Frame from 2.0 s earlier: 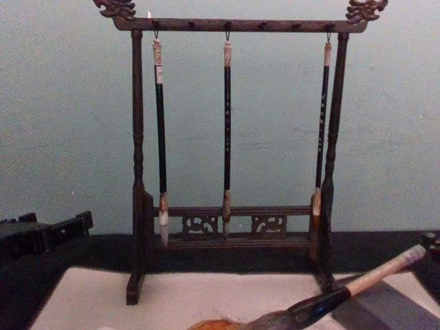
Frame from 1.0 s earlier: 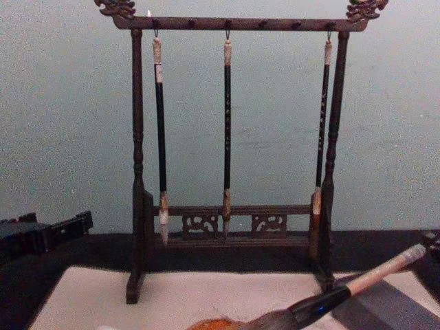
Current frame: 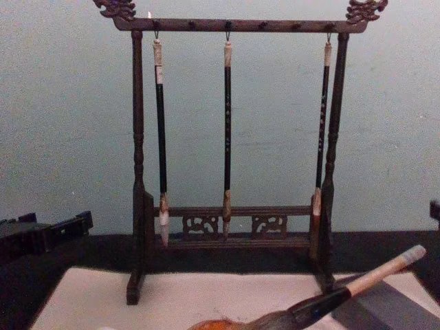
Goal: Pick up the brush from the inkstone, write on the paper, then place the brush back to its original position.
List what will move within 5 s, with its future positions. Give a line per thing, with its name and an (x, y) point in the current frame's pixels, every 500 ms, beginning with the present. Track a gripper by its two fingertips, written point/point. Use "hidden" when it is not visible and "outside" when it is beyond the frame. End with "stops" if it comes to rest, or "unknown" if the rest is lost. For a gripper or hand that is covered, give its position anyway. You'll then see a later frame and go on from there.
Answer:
large calligraphy brush with tan and black handle: (318, 307) (318, 307) (318, 307) (318, 307) (318, 307) (318, 307) (318, 307) (318, 306) (314, 289) (282, 252) (250, 229)
right gripper: (433, 210)/(439, 203) outside outside (403, 221)/(439, 246) (397, 220)/(439, 249) (393, 221)/(439, 254) (397, 232)/(432, 256) (401, 241)/(413, 248) (401, 210)/(412, 217) (352, 143)/(362, 149) (301, 95)/(311, 99)

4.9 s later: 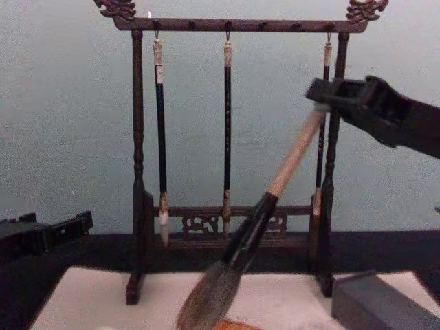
large calligraphy brush with tan and black handle: (256, 223) (229, 253) (225, 279) (252, 297) (249, 299) (221, 294) (192, 288) (220, 302) (274, 292) (265, 234) (206, 274)
right gripper: (312, 90)/(322, 94) (257, 114)/(267, 116) (236, 140)/(247, 139) (259, 160)/(270, 158) (259, 160)/(270, 159) (234, 151)/(245, 149) (209, 141)/(220, 140) (233, 160)/(244, 159) (285, 156)/(295, 154) (285, 96)/(296, 97) (219, 129)/(230, 127)

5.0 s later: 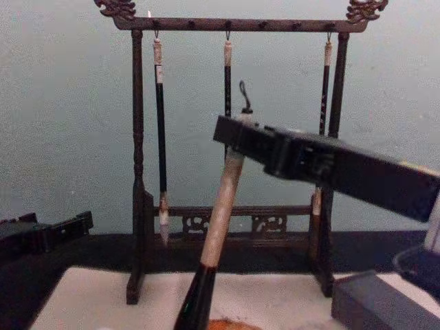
large calligraphy brush with tan and black handle: (206, 274) (234, 303) (283, 282) (266, 234) (266, 230) (266, 225) (278, 218) (304, 220) (310, 249) (315, 277) (312, 291)
right gripper: (219, 129)/(230, 127) (236, 172)/(247, 166) (280, 155)/(292, 150) (278, 96)/(289, 95) (294, 91)/(304, 93) (309, 87)/(319, 91) (343, 91)/(353, 96) (393, 118)/(404, 124) (397, 167)/(408, 173) (399, 210)/(410, 216) (395, 222)/(406, 228)

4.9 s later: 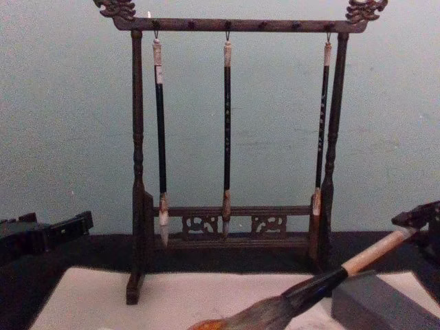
large calligraphy brush with tan and black handle: (312, 289) (311, 295) (310, 298) (312, 299) (313, 300) stops
right gripper: (396, 221)/(407, 227) (392, 229)/(404, 235) (393, 234)/(405, 240) (395, 237)/(407, 243) (395, 239)/(408, 246) (394, 241)/(411, 252) (390, 234)/(421, 265) (388, 225)/(411, 274) (393, 224)/(416, 282) (408, 211)/(433, 256) (394, 203)/(434, 219)

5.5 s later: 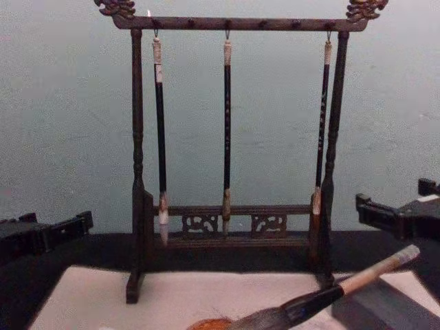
right gripper: (361, 208)/(424, 188) (349, 208)/(408, 189) stops

